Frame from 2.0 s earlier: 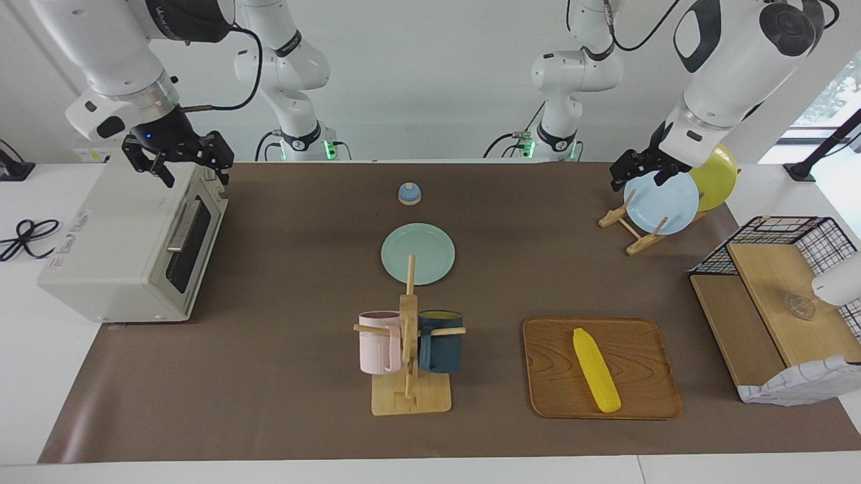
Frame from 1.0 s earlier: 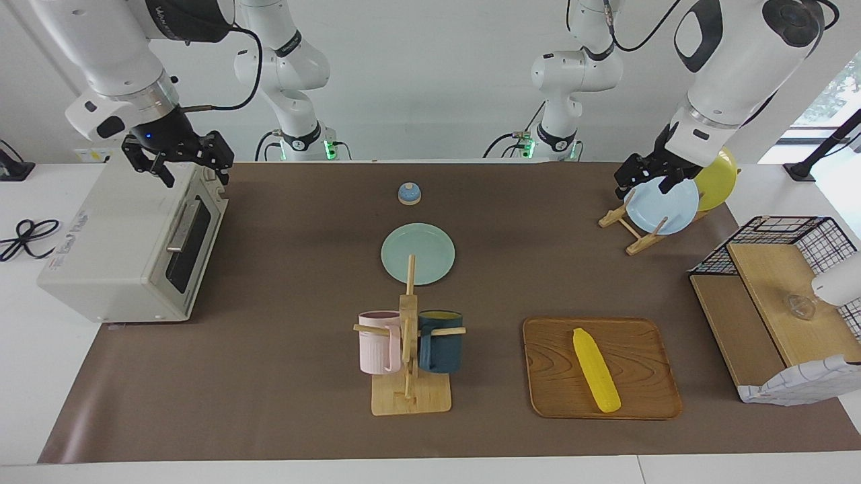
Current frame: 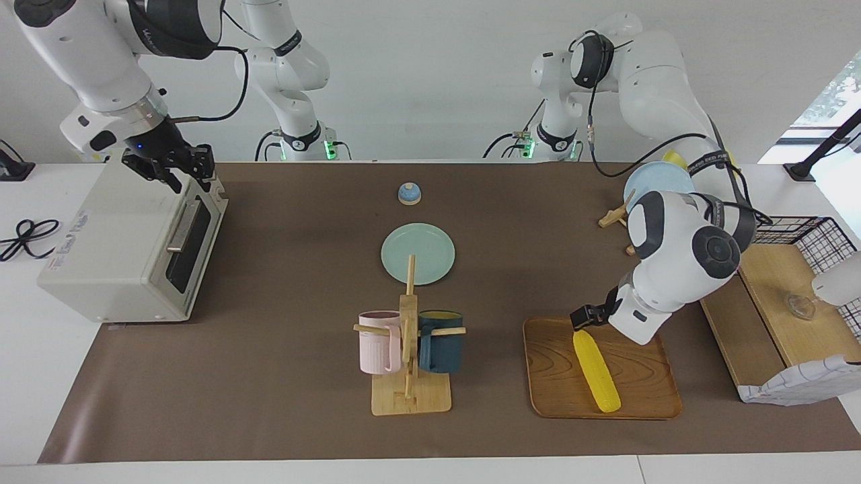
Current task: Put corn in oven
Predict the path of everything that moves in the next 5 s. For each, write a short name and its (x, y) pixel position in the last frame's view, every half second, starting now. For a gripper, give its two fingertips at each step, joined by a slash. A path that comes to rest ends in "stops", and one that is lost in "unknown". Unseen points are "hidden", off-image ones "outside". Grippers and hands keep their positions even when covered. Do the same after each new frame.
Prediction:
yellow corn cob: (596, 370) (596, 370) (596, 370) (596, 370) (596, 370) (596, 359) (560, 293) (477, 224) (432, 228) (419, 241) (420, 245)
oven door with glass window: (190, 245) (190, 245) (190, 245) (190, 245) (200, 247) (214, 252) (227, 260) (231, 262) stops
robot's left gripper: (584, 341)/(621, 336) (587, 364)/(625, 357) (586, 377)/(624, 371) (584, 382)/(621, 375) (585, 381)/(614, 376) (587, 365)/(608, 361) (574, 296)/(593, 289) (452, 231)/(470, 224) (416, 238)/(434, 234) (405, 248)/(424, 246) (407, 250)/(425, 249)
robot's right gripper: (188, 195)/(205, 194) (192, 207)/(192, 207) (182, 216)/(182, 216) (180, 219)/(181, 219) (209, 225)/(210, 225) (246, 243)/(246, 243) (266, 258)/(266, 258) (269, 262)/(270, 262) (273, 264)/(274, 264) (291, 263)/(292, 263) (290, 266)/(304, 266)

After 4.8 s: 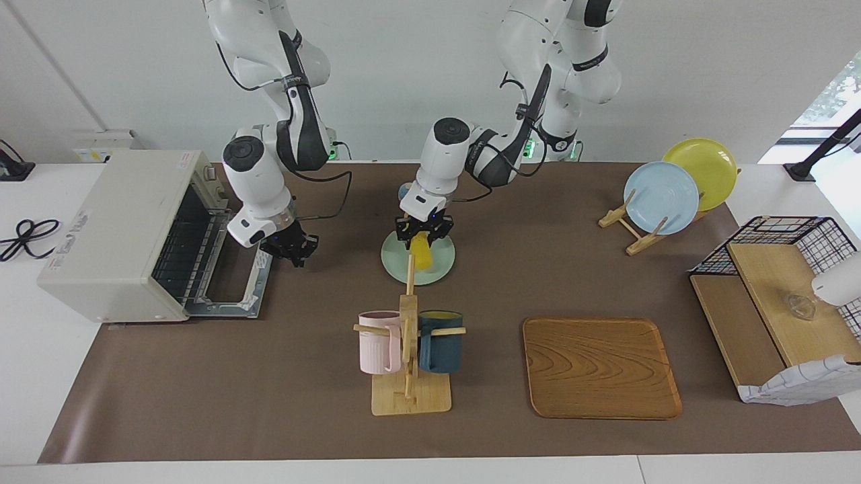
yellow corn cob: (420, 243) (421, 249) (420, 252) (419, 253) (418, 253) (418, 253) (418, 253) (416, 255) (403, 257) (356, 255) (272, 250)
green plate: (417, 254) (417, 254) (417, 254) (417, 254) (417, 254) (417, 254) (417, 254) (415, 256) (404, 257) (358, 255) (278, 249)
robot's left gripper: (406, 250)/(425, 249) (408, 252)/(427, 250) (413, 255)/(446, 251) (484, 246)/(518, 238) (593, 228)/(630, 221) (628, 184)/(667, 178) (625, 178)/(665, 173) (633, 182)/(674, 177) (621, 181)/(663, 178) (625, 182)/(666, 178) (629, 182)/(670, 178)
robot's right gripper: (297, 265)/(300, 265) (281, 265)/(312, 264) (280, 265)/(317, 263) (301, 259)/(340, 256) (407, 241)/(445, 242) (440, 261)/(469, 260) (442, 260)/(460, 259) (446, 260)/(453, 260) (443, 256)/(444, 256) (401, 254)/(402, 255) (299, 253)/(300, 253)

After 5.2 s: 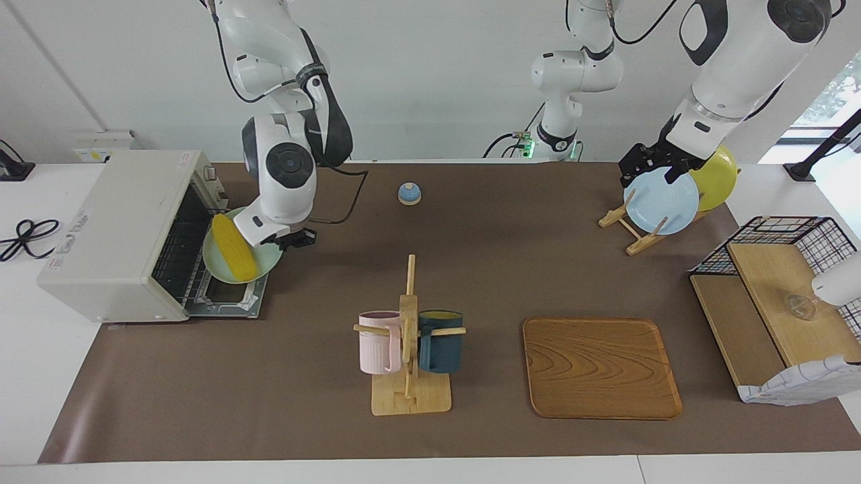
yellow corn cob: (234, 247) (204, 249) (187, 249) (194, 244) (191, 246) (192, 246) (192, 246) (192, 246) (189, 243) (168, 243) hidden
green plate: (242, 246) (215, 245) (197, 246) (190, 247) (190, 247) (192, 247) (192, 247) (192, 247) (187, 246) (166, 245) hidden
oven door with glass window: (235, 265) (235, 265) (235, 265) (235, 265) (235, 265) (235, 265) (235, 265) (235, 265) (230, 262) (203, 249) (190, 245)
robot's right gripper: (280, 248)/(281, 248) (241, 246)/(242, 246) (226, 249)/(227, 249) (223, 250)/(231, 250) (243, 251)/(255, 251) (295, 264)/(295, 264) (289, 269)/(289, 269) (273, 268)/(274, 268) (267, 261)/(267, 261) (200, 233)/(201, 233) (179, 227)/(186, 227)

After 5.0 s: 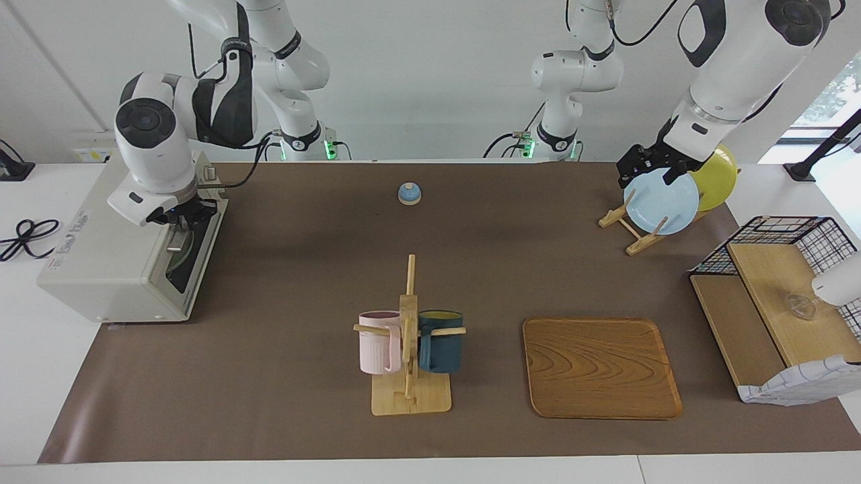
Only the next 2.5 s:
robot's right gripper: (179, 227)/(187, 227) (171, 198)/(218, 194) (181, 192)/(230, 187) (182, 190)/(231, 186) (175, 189)/(224, 186) (168, 188)/(217, 186)

